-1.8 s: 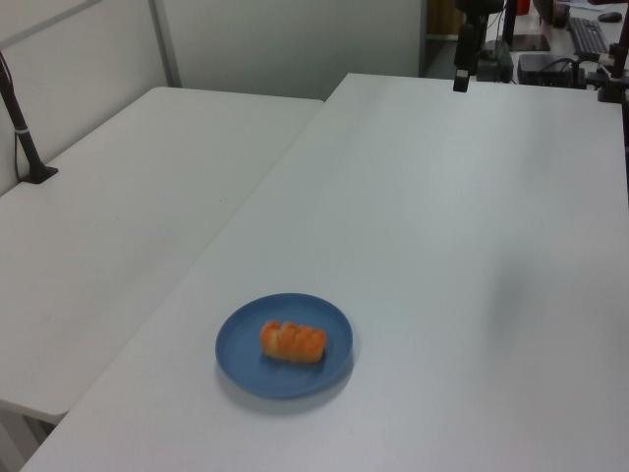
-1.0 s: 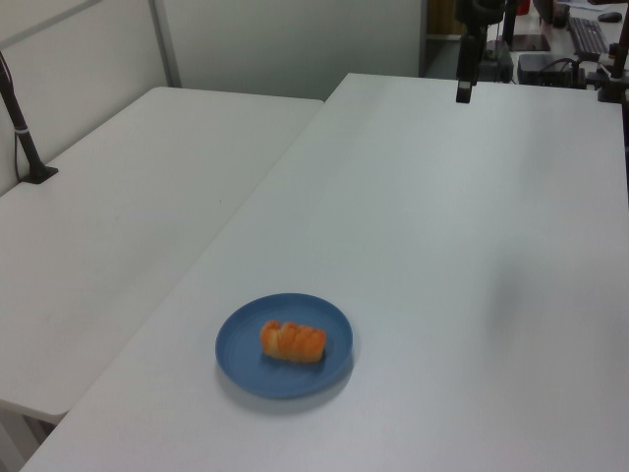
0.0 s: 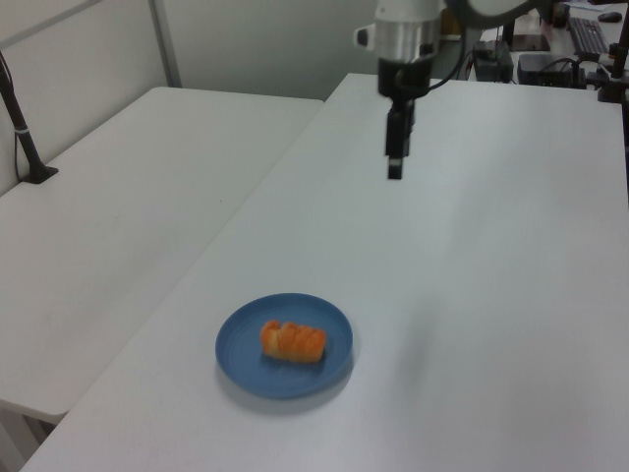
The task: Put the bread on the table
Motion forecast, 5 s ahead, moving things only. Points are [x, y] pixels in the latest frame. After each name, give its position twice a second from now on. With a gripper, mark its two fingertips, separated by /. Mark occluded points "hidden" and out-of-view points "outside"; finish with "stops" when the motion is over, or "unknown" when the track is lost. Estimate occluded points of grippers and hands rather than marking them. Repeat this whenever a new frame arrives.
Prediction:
orange bread roll: [293, 342] [293, 342] [293, 342] [293, 342] [293, 342] [293, 342] [292, 341] [288, 330] [286, 289] [297, 227] [358, 172]
gripper: [403, 157]/[396, 178] [345, 208]/[331, 232] [313, 255]/[298, 283] [301, 294]/[285, 325] [299, 312]/[286, 346] [304, 322]/[292, 358] [304, 335]/[296, 360] [300, 333]/[294, 349] [289, 296]/[282, 310] [307, 229]/[299, 241] [366, 174]/[358, 183]

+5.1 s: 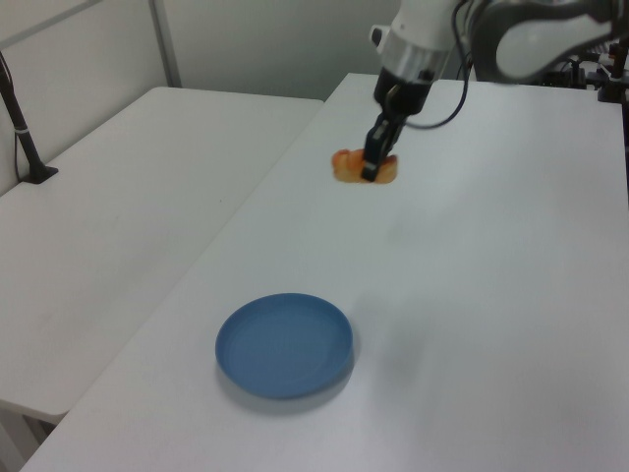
orange bread roll: [365, 166] [422, 132] [470, 145] [486, 186] [482, 217] [480, 230] stops
gripper: [374, 170]/[366, 179] [432, 132]/[430, 141] [479, 143]/[483, 150] [492, 181]/[497, 188] [489, 215]/[490, 224] [487, 230]/[486, 240] [488, 234]/[488, 245] [489, 234]/[489, 251] [484, 207]/[480, 228] [468, 134]/[460, 152] [477, 86]/[460, 102]

